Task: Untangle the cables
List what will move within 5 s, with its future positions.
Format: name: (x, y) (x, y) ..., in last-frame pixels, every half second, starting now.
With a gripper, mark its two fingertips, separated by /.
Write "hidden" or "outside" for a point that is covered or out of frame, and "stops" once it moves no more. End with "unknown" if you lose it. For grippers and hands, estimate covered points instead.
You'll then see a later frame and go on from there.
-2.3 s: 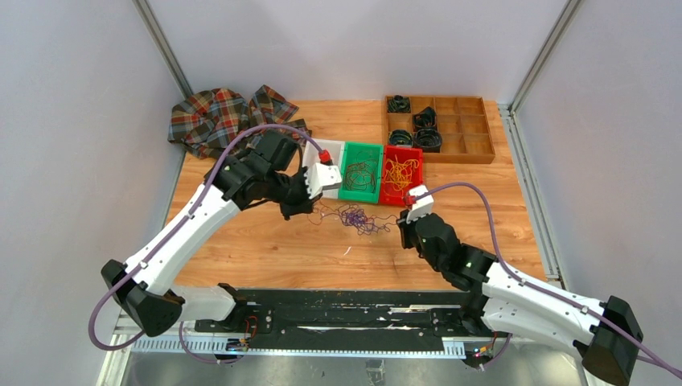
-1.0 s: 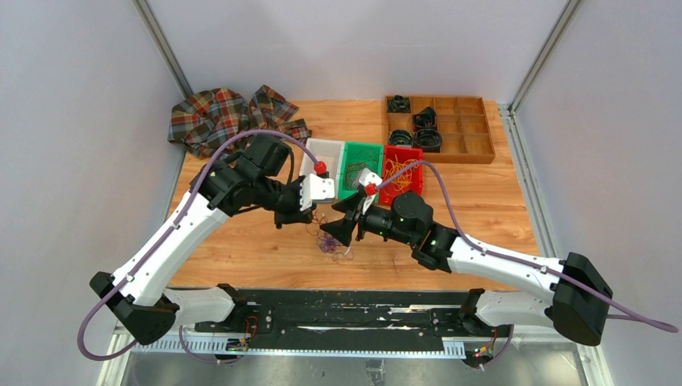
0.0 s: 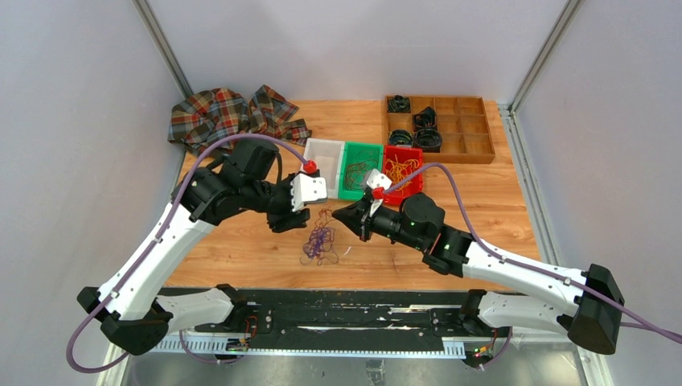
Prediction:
thin red cable: (323, 225) (331, 228) (329, 231) (326, 225) (323, 219) (321, 213) (318, 209) (311, 191) (308, 186) stops
thin purple cable: (320, 246) (344, 243) (335, 247) (331, 252) (327, 257) (330, 263) (337, 260) (338, 254) stops
tangled purple cable: (318, 243) (343, 240) (332, 243) (322, 243) (312, 242) (314, 240) (325, 241) (321, 226) (317, 229) (313, 238) (306, 248)
robot's left gripper: (306, 206)/(307, 226) (313, 210)/(312, 232) (319, 221)/(318, 238) (325, 218)/(325, 237) (326, 226)/(326, 227) (326, 215)/(326, 216) (324, 208)/(324, 209) (314, 183)/(314, 184) (301, 162)/(301, 163) (309, 177)/(309, 178) (312, 182)/(312, 183)
robot's right gripper: (332, 213)/(333, 213) (330, 219)/(330, 218) (327, 222)/(327, 221) (323, 224)/(323, 223) (334, 224)/(344, 205) (322, 233)/(333, 209) (312, 219)/(319, 205) (328, 236)/(334, 227) (340, 246)/(352, 233) (318, 208)/(333, 182) (298, 204)/(309, 184)

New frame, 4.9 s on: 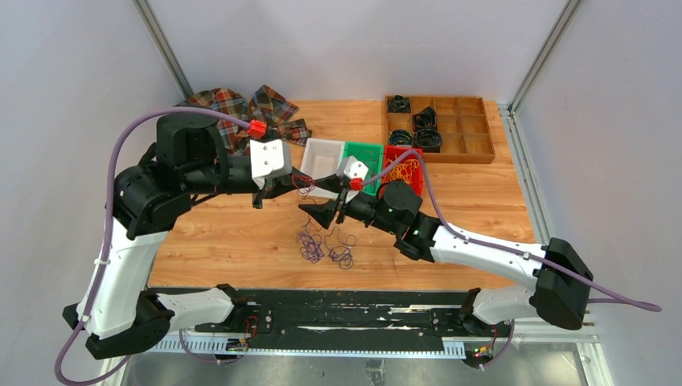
thin red cable: (305, 189) (302, 175) (323, 172) (346, 172) (353, 175) (360, 177) (361, 177) (360, 176) (360, 176) (360, 176) hidden
robot's left gripper: (312, 182)/(312, 183) (305, 166)/(305, 167) (315, 162)/(315, 163) (348, 159)/(348, 160) (367, 149)/(368, 149) (366, 168)/(366, 168) (361, 171)/(361, 173) (353, 159)/(359, 183) (347, 154)/(352, 181) (309, 159)/(318, 185) (292, 178)/(302, 203)
robot's right gripper: (299, 205)/(310, 183) (312, 233)/(320, 220) (332, 234)/(345, 219) (385, 197)/(407, 192) (405, 195)/(428, 193) (411, 194)/(434, 193) (411, 197)/(433, 195) (410, 196)/(432, 194) (408, 198)/(429, 195) (356, 203)/(377, 193) (342, 190)/(357, 185)

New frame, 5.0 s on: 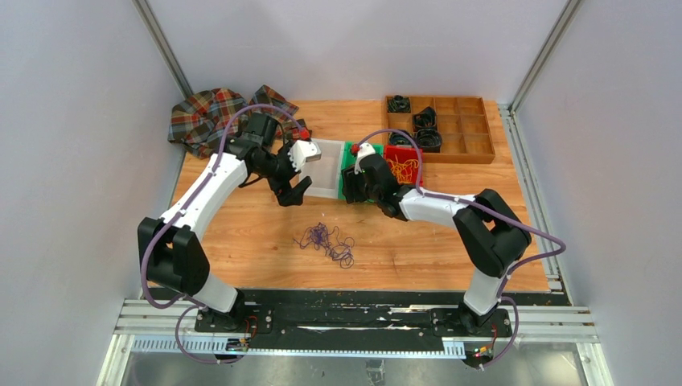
robot's left gripper: (292, 178)/(302, 203) (291, 184)/(299, 209) (292, 190)/(299, 214) (294, 199)/(298, 224) (303, 203)/(306, 228) (309, 212)/(313, 234) (313, 210)/(317, 233) (301, 183)/(311, 211) (280, 167)/(297, 194) (300, 183)/(309, 213) (320, 200)/(320, 231)
robot's right gripper: (343, 190)/(357, 185) (350, 187)/(353, 186) (352, 169)/(353, 169) (355, 170)/(358, 168) (350, 151)/(366, 143) (358, 153)/(382, 146) (353, 192)/(374, 184) (350, 245)/(363, 236) (350, 244)/(352, 243) (344, 228)/(345, 227) (334, 207)/(334, 207)

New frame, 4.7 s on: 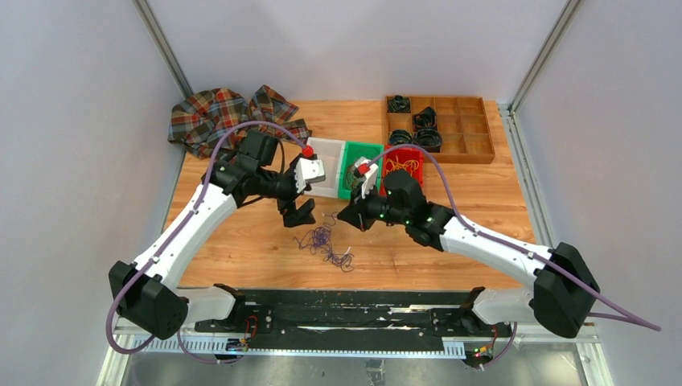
thin purple cable: (336, 247) (331, 233) (326, 235) (324, 205) (322, 203) (319, 193) (313, 189) (310, 180) (308, 177) (308, 170) (310, 153)
robot's left gripper: (311, 190)/(316, 221) (325, 205)/(323, 234) (328, 215)/(328, 216) (324, 190)/(324, 190) (323, 191)/(323, 191) (312, 174)/(312, 175) (291, 147)/(291, 147) (263, 122)/(263, 122) (272, 119)/(273, 120) (297, 104)/(297, 105) (303, 81)/(303, 82)
robot's right gripper: (337, 216)/(338, 215) (334, 208)/(334, 208) (334, 206)/(335, 206) (335, 220)/(347, 202) (303, 207)/(312, 189) (323, 231)/(327, 225) (345, 241)/(345, 240) (368, 236)/(369, 236) (369, 237)/(380, 231) (349, 221)/(367, 208) (356, 222)/(375, 210)

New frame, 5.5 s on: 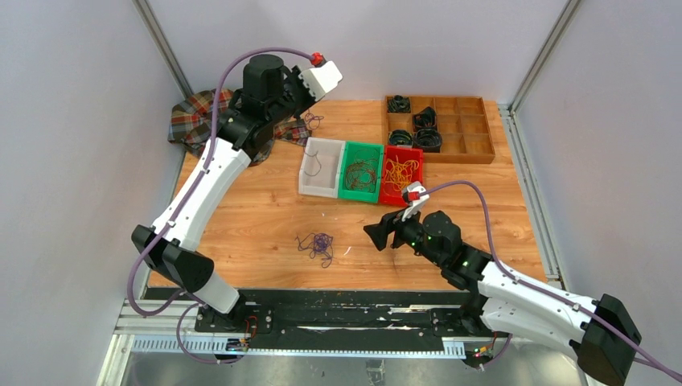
thin purple cable: (312, 138) (317, 126) (318, 126) (319, 130) (323, 154) (325, 170) stops
robot's left gripper: (312, 87)/(312, 87) (314, 97)/(314, 97) (310, 68)/(310, 68) (322, 105)/(322, 106) (322, 129)/(323, 129) (326, 151)/(326, 152) (317, 129)/(332, 151) (336, 143)/(342, 164) (354, 150)/(351, 170) (354, 157)/(353, 161) (341, 151)/(341, 151)
robot's right gripper: (365, 225)/(385, 215) (369, 226)/(389, 215) (372, 228)/(392, 218) (372, 228)/(391, 219) (373, 228)/(392, 218) (375, 229)/(394, 220) (375, 222)/(394, 214) (376, 224)/(395, 216) (379, 224)/(399, 217) (383, 221)/(400, 215) (387, 218)/(402, 213)

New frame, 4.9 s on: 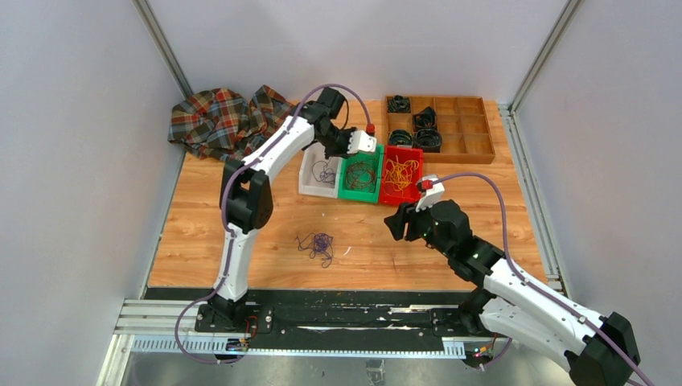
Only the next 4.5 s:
robot's left gripper: (348, 158)/(348, 158) (317, 144)/(317, 145) (323, 153)/(323, 154) (319, 136)/(329, 159) (308, 172)/(313, 201) (317, 221)/(320, 240) (319, 227)/(322, 234) (317, 224)/(322, 236) (316, 232)/(321, 238) (318, 228)/(319, 228)

